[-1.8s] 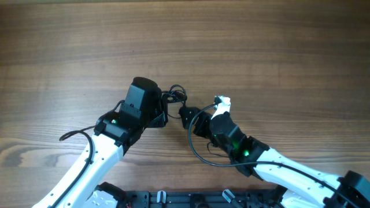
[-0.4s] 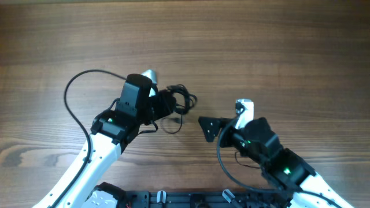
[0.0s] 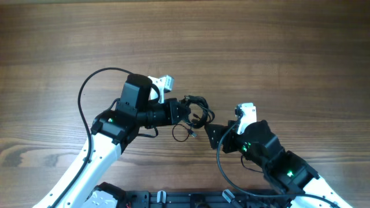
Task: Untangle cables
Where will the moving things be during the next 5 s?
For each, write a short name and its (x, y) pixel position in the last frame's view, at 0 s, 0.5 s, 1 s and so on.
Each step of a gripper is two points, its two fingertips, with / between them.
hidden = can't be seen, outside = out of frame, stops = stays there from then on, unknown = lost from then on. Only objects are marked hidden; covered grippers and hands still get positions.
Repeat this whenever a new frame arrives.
tangled black cables: (196, 114) (202, 118) (203, 112) (199, 100) (197, 87) (207, 93) (213, 105) (210, 105) (210, 104) (215, 113) (219, 118)
robot's left gripper: (189, 110)/(189, 110) (196, 118)/(197, 118) (192, 118)/(192, 118) (190, 103)/(190, 103) (187, 86)/(187, 86) (194, 92)/(195, 90) (209, 116)/(209, 116) (209, 116)/(209, 116) (199, 106)/(199, 106) (207, 118)/(207, 118) (213, 123)/(213, 123)
robot's right gripper: (206, 126)/(228, 123) (214, 113)/(237, 121) (254, 97)/(273, 115) (260, 103)/(279, 121) (230, 108)/(246, 116) (220, 114)/(234, 113) (219, 112)/(233, 101) (218, 119)/(232, 104) (226, 116)/(238, 99) (223, 115)/(231, 99) (222, 117)/(224, 107)

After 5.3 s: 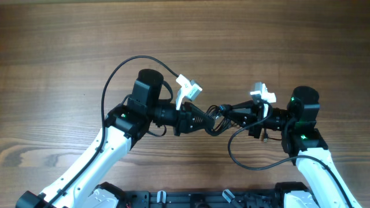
tangled black cables: (221, 120) (225, 111) (230, 102) (229, 103) (224, 105) (218, 108) (219, 107) stops
robot's left gripper: (213, 122)/(213, 122) (198, 103)/(216, 109) (211, 100)/(227, 104) (213, 99)/(224, 102) (208, 101)/(208, 101) (207, 100)/(207, 101) (214, 96)/(214, 96) (210, 99)/(211, 99) (217, 100)/(217, 101) (227, 106)/(227, 106) (224, 104)/(225, 104)
robot's right gripper: (224, 112)/(224, 111) (228, 98)/(229, 98) (229, 98)/(230, 98) (229, 99)/(230, 99) (232, 96)/(237, 97) (227, 103)/(233, 98) (222, 113)/(227, 108) (219, 113)/(219, 113) (222, 101)/(222, 101) (220, 96)/(220, 96) (218, 92)/(224, 92)

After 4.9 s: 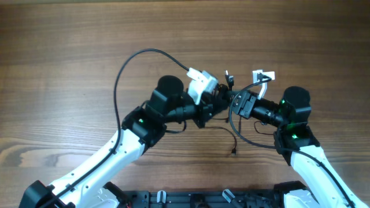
tangled black cables: (223, 105) (213, 106) (216, 112) (221, 115) (220, 117) (219, 118) (219, 118) (218, 119) (213, 116) (206, 110) (198, 104)
robot's left gripper: (227, 104)/(227, 104) (213, 100)/(213, 100) (214, 112)/(214, 112) (222, 119)/(222, 119) (218, 108)/(219, 118) (208, 94)/(210, 103) (216, 97)/(218, 106) (215, 97)/(216, 98) (202, 103)/(202, 103) (180, 93)/(180, 93) (186, 85)/(186, 85)
robot's right gripper: (219, 93)/(222, 93) (229, 92)/(237, 94) (231, 108)/(234, 94) (226, 114)/(227, 101) (223, 109)/(223, 109) (223, 109)/(223, 109) (223, 108)/(223, 107) (223, 108)/(223, 108) (224, 107)/(224, 105) (227, 97)/(235, 97) (204, 105)/(211, 108)

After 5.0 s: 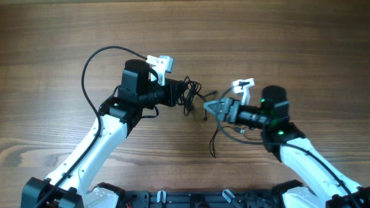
tangled black cables: (198, 104) (185, 102) (185, 101) (178, 104) (176, 105) (179, 106) (179, 106) (180, 106) (185, 106) (182, 103) (175, 98)
robot's left gripper: (186, 85)/(186, 85) (173, 79)/(173, 79) (175, 73)/(175, 73) (146, 110)/(162, 92) (149, 102)/(165, 86) (151, 102)/(170, 87) (151, 114)/(168, 100) (152, 109)/(168, 102) (150, 101)/(169, 100) (157, 95)/(159, 94) (152, 103)/(152, 103)
robot's right gripper: (204, 105)/(211, 108) (204, 98)/(211, 107) (206, 100)/(213, 107) (206, 101)/(214, 109) (207, 104)/(215, 113) (207, 104)/(216, 113) (207, 105)/(216, 113) (208, 106)/(216, 114) (207, 106)/(217, 114) (207, 106)/(217, 114) (205, 106)/(217, 107)

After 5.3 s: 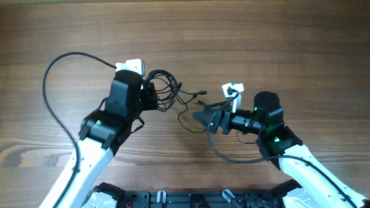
tangled black cables: (170, 96) (171, 97) (168, 109) (162, 112) (170, 118) (182, 127) (189, 132) (190, 131) (196, 116) (196, 110) (186, 107)
robot's left gripper: (149, 85)/(149, 85) (154, 88)/(154, 88) (152, 97)/(152, 97) (144, 102)/(144, 102) (156, 100)/(156, 100) (173, 109)/(173, 109) (179, 113)/(179, 113) (182, 116)/(182, 116) (171, 118)/(184, 127) (172, 100)/(193, 113) (173, 106)/(179, 106)
robot's right gripper: (194, 115)/(204, 108) (171, 115)/(180, 108) (203, 97)/(203, 97) (215, 98)/(220, 99) (205, 102)/(222, 103) (200, 112)/(211, 109) (196, 113)/(204, 104) (193, 105)/(198, 102) (207, 86)/(207, 86) (200, 86)/(200, 86) (208, 75)/(208, 75)

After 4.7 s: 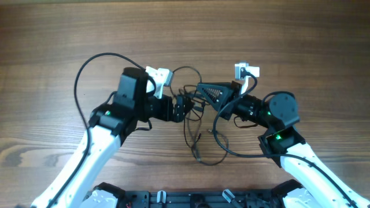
tangled black cables: (195, 111) (179, 105) (163, 98) (175, 87) (176, 88) (175, 87) (174, 88) (173, 91) (173, 94) (172, 94) (176, 90)
robot's left gripper: (169, 98)/(192, 105) (162, 111)/(163, 111) (119, 108)/(119, 108) (159, 87)/(168, 85) (153, 77)/(174, 74) (138, 83)/(160, 74) (125, 105)/(151, 101) (129, 113)/(144, 111) (132, 121)/(158, 118) (136, 117)/(161, 114) (147, 88)/(171, 89)
robot's right gripper: (198, 86)/(198, 86) (228, 61)/(228, 61) (281, 69)/(281, 69) (269, 74)/(280, 86) (261, 83)/(274, 98) (203, 85)/(214, 82) (187, 84)/(195, 82) (179, 62)/(187, 60) (161, 77)/(168, 74) (163, 79)/(164, 79) (192, 62)/(192, 62)

